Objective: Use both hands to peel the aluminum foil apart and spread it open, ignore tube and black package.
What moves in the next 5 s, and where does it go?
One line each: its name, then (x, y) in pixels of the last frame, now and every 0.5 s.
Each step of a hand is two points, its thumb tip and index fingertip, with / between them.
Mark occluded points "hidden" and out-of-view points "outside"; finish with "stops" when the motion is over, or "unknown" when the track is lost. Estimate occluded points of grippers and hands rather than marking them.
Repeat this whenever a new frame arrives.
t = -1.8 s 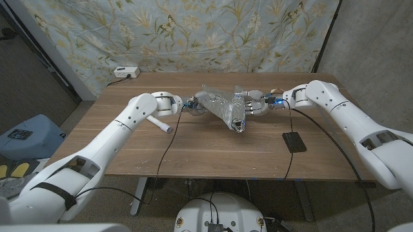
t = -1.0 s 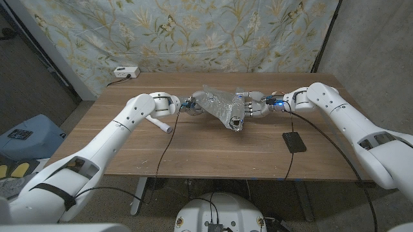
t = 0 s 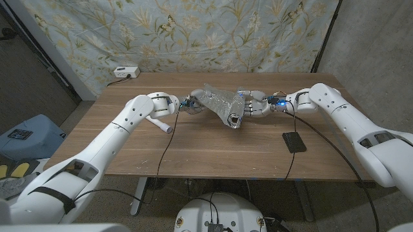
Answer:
left robot hand: (210, 95)/(213, 99) (210, 94)/(212, 98) (208, 95)/(210, 99) (206, 94)/(208, 98) (205, 94)/(207, 98) (204, 95)/(207, 99) (203, 96)/(206, 100) (201, 94)/(203, 98) (197, 93)/(199, 97) (194, 93)/(197, 96) (192, 92)/(195, 96)
right robot hand: (237, 92)/(234, 102) (237, 93)/(234, 102) (237, 94)/(233, 104) (236, 93)/(232, 104) (239, 92)/(236, 104) (240, 93)/(237, 106) (241, 94)/(239, 106) (242, 92)/(240, 104) (243, 90)/(242, 103) (245, 89)/(243, 102) (247, 88)/(244, 101)

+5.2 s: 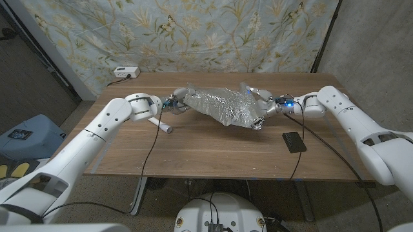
aluminum foil sheet and roll: (226, 106) (226, 105) (226, 104) (226, 102) (227, 101) (229, 99) (232, 97) (234, 96) stops
left robot hand: (192, 92)/(194, 95) (190, 90)/(192, 94) (188, 89)/(190, 93) (187, 88)/(188, 92) (185, 88)/(187, 92) (184, 86)/(187, 90) (184, 84)/(188, 88) (183, 83)/(190, 86) stops
right robot hand: (247, 88)/(245, 101) (248, 86)/(245, 99) (249, 85)/(246, 98) (250, 84)/(247, 96) (252, 81)/(248, 94) (257, 80)/(252, 92) (261, 77)/(255, 89) (263, 76)/(257, 88) (264, 77)/(258, 89) (264, 78)/(258, 89) (266, 79)/(260, 90)

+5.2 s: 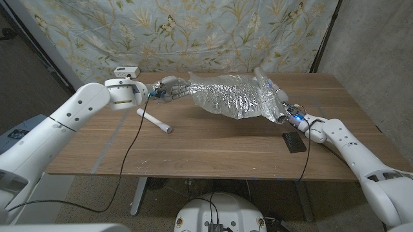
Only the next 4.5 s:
aluminum foil sheet and roll: (238, 95) (239, 95) (238, 95) (237, 94) (236, 95) (234, 94) (231, 93) (229, 94) (227, 96) (227, 97)
left robot hand: (182, 81)/(192, 84) (182, 80)/(193, 83) (183, 80)/(194, 83) (183, 80)/(194, 84) (183, 78)/(193, 83) (184, 75)/(192, 84) (185, 73)/(190, 84) (183, 71)/(187, 84) (178, 70)/(183, 83) (176, 69)/(181, 82)
right robot hand: (267, 79)/(261, 90) (269, 80)/(263, 91) (269, 81)/(263, 91) (268, 81)/(262, 92) (266, 83)/(260, 93) (264, 83)/(259, 94) (262, 84)/(257, 94) (259, 84)/(255, 94) stops

